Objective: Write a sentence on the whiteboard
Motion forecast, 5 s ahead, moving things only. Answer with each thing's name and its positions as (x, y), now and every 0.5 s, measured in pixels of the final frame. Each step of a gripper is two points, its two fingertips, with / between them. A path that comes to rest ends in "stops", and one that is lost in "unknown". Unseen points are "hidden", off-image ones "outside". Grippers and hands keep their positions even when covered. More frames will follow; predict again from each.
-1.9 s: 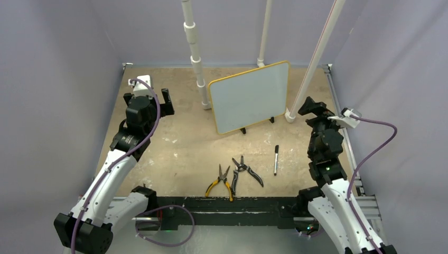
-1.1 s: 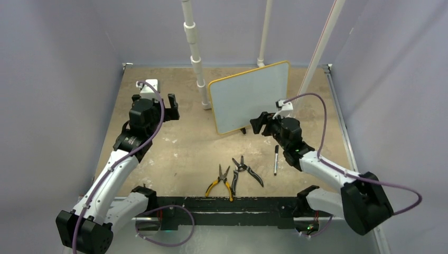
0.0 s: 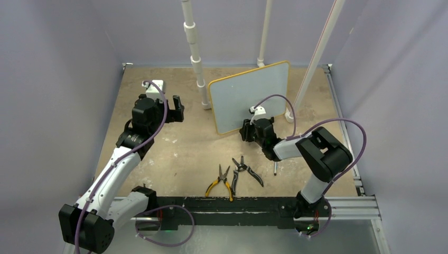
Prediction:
yellow-framed whiteboard: (250, 98) (249, 98) (237, 106) (228, 111) stops
white marker pen: (276, 161) (276, 161) (276, 161) (276, 161) hidden (276, 161) (276, 161) (276, 161) (266, 151) (257, 132) (240, 115)
black marker cap: hidden hidden hidden hidden (277, 149) hidden hidden hidden hidden (257, 118) (239, 99)
robot's left gripper: (161, 105)/(183, 106) (162, 105)/(183, 107) (155, 104)/(178, 104) (145, 104)/(169, 101) (144, 105)/(168, 102) (142, 106)/(166, 102) (141, 106)/(165, 102) (141, 105)/(165, 102) (142, 105)/(166, 102) (160, 80)/(181, 84) (218, 88)/(230, 98)
robot's right gripper: (240, 130)/(245, 129) (239, 129)/(241, 129) (229, 138)/(231, 137) (223, 143)/(225, 142) (216, 150)/(226, 142) (235, 147)/(249, 146) (266, 144)/(277, 150) (270, 151)/(278, 154) (268, 148)/(268, 148) (258, 122)/(258, 122) (240, 104)/(240, 104)

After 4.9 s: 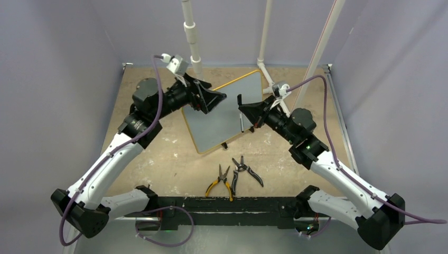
white marker pen: (241, 115) (238, 115) (237, 116) (238, 115) (236, 107) (233, 103) (232, 102) (232, 101) (232, 101) (232, 105) (231, 107)
black marker cap: (239, 99) (235, 99) (234, 100) (235, 100) (226, 95) (219, 92) (217, 92) (216, 91) (216, 92) (216, 95) (216, 97)
robot's left gripper: (212, 84)/(225, 93) (226, 93)/(236, 101) (234, 98)/(240, 101) (237, 97)/(238, 98) (229, 88)/(229, 88) (218, 84)/(218, 84) (216, 84)/(216, 85) (216, 84)/(216, 84) (215, 83)/(215, 84) (214, 87)/(214, 88) (213, 89)/(213, 89)

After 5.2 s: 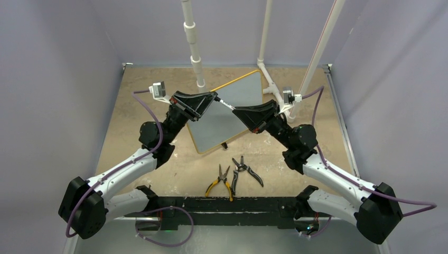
white marker pen: (231, 107) (232, 108) (231, 107) (233, 105) (238, 103) (249, 100) (252, 99) (255, 99) (255, 104) (249, 109) (236, 116)
black marker cap: (216, 98) (216, 99) (211, 95) (192, 79) (181, 72) hidden hidden hidden hidden hidden (167, 161)
robot's left gripper: (213, 89)/(213, 90) (213, 90)/(213, 90) (213, 90)/(213, 90) (172, 68)/(172, 68) (176, 61)/(177, 61) (173, 96)/(175, 96) (170, 123)/(171, 123) (174, 147)/(175, 146) (170, 153)/(180, 148) (160, 116)/(177, 110) (182, 110)/(198, 118)
robot's right gripper: (235, 108)/(235, 107) (235, 109)/(236, 108) (235, 109)/(236, 108) (241, 110)/(241, 109) (244, 109)/(245, 108) (255, 104)/(256, 104) (257, 104)/(258, 103) (259, 105)/(260, 104) (261, 109)/(262, 108) (255, 114)/(256, 113) (242, 119)/(242, 118)

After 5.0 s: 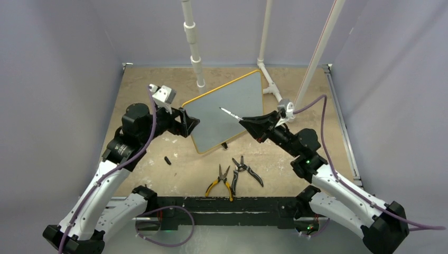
white marker pen: (235, 116) (227, 116) (216, 115) (209, 114) (206, 114) (205, 115) (205, 119) (207, 118) (207, 116) (206, 115) (205, 113)
robot's left gripper: (183, 111)/(198, 119) (179, 112)/(194, 119) (182, 113)/(187, 116) stops
robot's right gripper: (241, 119)/(242, 118) (232, 118)/(232, 117) (222, 118)/(223, 116) (214, 115)/(215, 114) (211, 116)/(212, 114) (210, 116)/(211, 115) (211, 120)/(212, 119) (213, 121)/(214, 120) (211, 119)/(212, 118) (209, 117)/(210, 115) (210, 115)/(211, 113)

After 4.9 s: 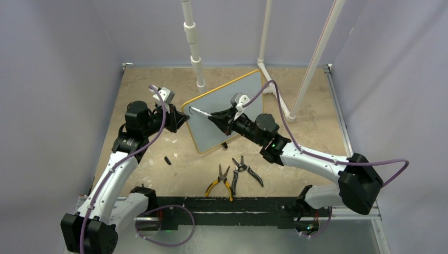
white marker pen: (204, 114) (208, 110) (209, 112) (208, 116) (206, 118) (209, 116) (211, 119) (209, 121) (212, 120) (215, 118) (218, 117)
robot's right gripper: (209, 115)/(210, 114) (213, 112)/(214, 111) (214, 114)/(215, 113) (212, 118)/(213, 116) (210, 120)/(211, 119) (215, 117)/(216, 116) (215, 121)/(216, 120) (214, 123)/(214, 122) (212, 124)/(213, 123) (215, 121)/(216, 120) (222, 120)/(223, 119)

